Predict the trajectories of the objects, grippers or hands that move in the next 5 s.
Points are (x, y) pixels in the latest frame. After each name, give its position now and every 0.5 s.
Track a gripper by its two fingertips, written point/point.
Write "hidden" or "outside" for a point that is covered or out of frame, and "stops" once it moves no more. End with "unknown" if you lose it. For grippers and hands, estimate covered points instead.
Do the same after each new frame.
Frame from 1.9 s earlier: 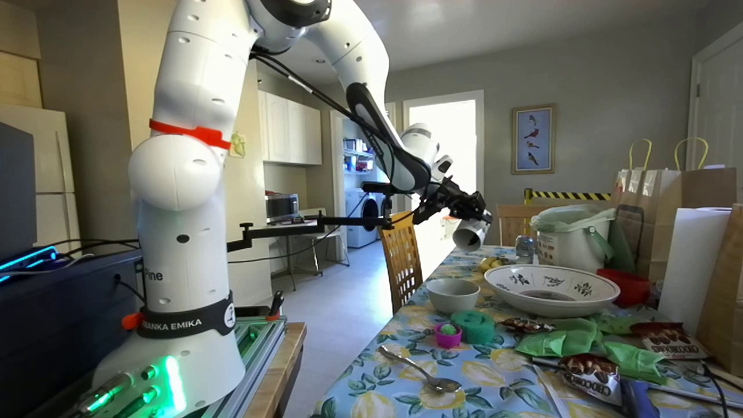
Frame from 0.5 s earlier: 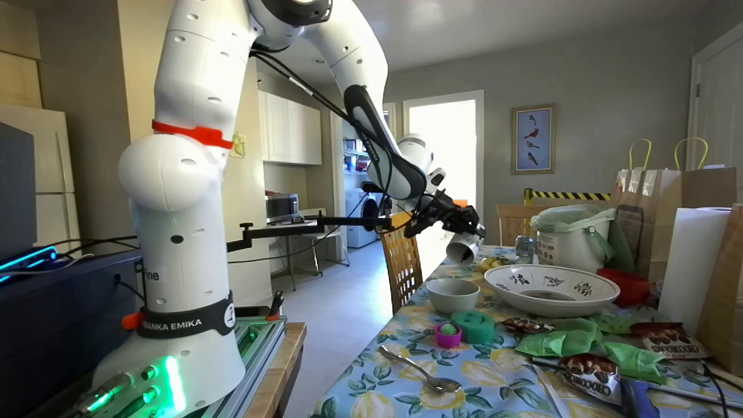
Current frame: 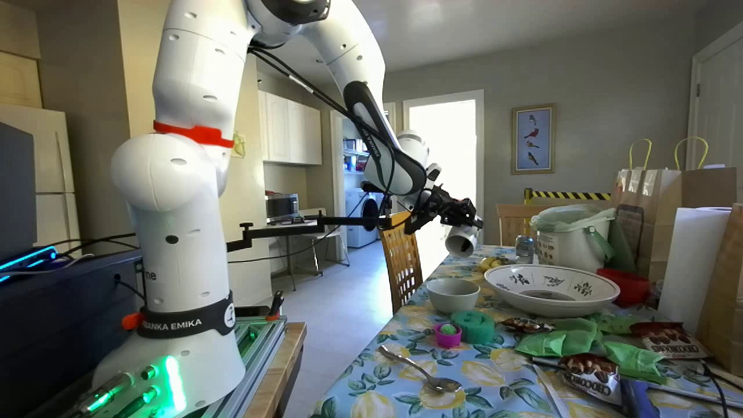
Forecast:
gripper: (481, 225)/(479, 226) (482, 219)/(480, 220) (485, 215)/(483, 216) (484, 218)/(482, 219) (484, 218)/(482, 220) (484, 218)/(482, 219) (483, 223)/(481, 224) (483, 223)/(481, 224) (483, 225)/(481, 226) (484, 238)/(482, 238) (480, 245)/(479, 245)

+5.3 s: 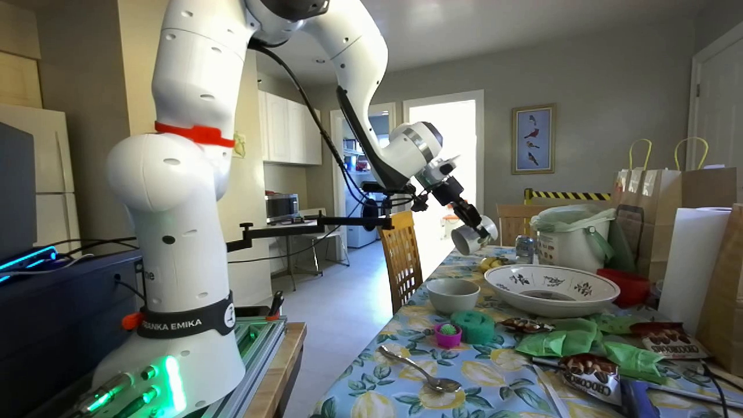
white mug with orange flower: (474, 236) (486, 226) (491, 220) (490, 223) (483, 236) (487, 235) (501, 233) (515, 231) (519, 232) (515, 241) (527, 236)
gripper: (486, 234)/(485, 234) (494, 229)/(493, 229) (494, 227)/(494, 226) (492, 232)/(493, 231) (480, 246)/(481, 245) (482, 245)/(483, 244) (498, 245)/(500, 243) (506, 247)/(508, 245) (508, 248)/(510, 246) (488, 254)/(491, 252) (493, 243)/(497, 242)

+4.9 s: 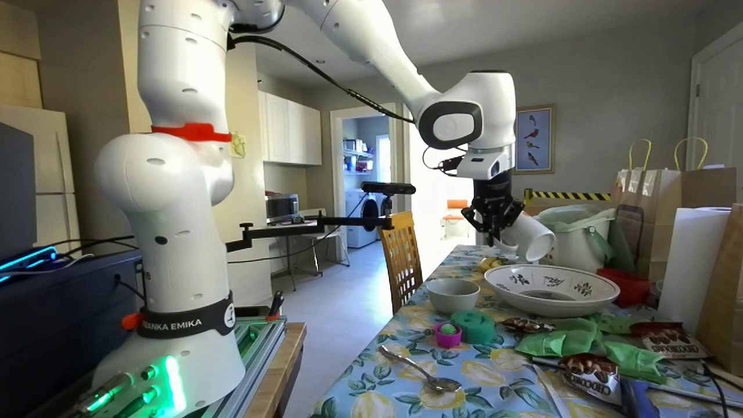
white mug with orange flower: (526, 237) (533, 231) (529, 238) (523, 246) (516, 264) (508, 288) (500, 312) (495, 324) (491, 336) (492, 339) (503, 344)
gripper: (492, 245)/(496, 244) (496, 235)/(501, 235) (490, 238)/(495, 238) (486, 244)/(491, 245) (486, 257)/(491, 259) (477, 278)/(481, 281) (463, 291)/(467, 294) (458, 306)/(462, 309) (453, 315)/(458, 318) (451, 315)/(459, 321) (442, 316)/(472, 335)

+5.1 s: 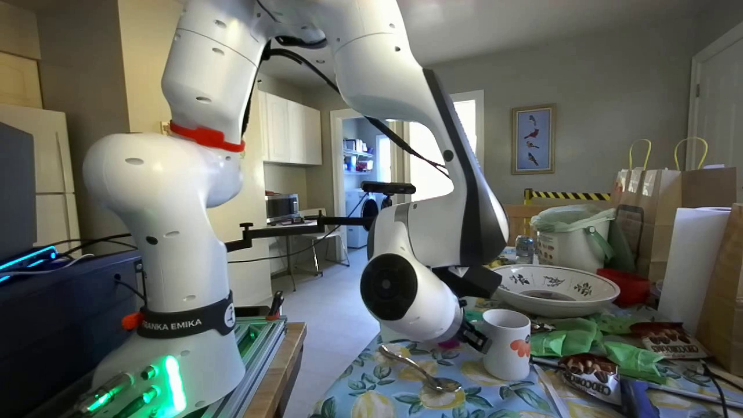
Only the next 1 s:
gripper: (442, 317)/(474, 339) (444, 319)/(483, 346) (424, 303)/(463, 328)

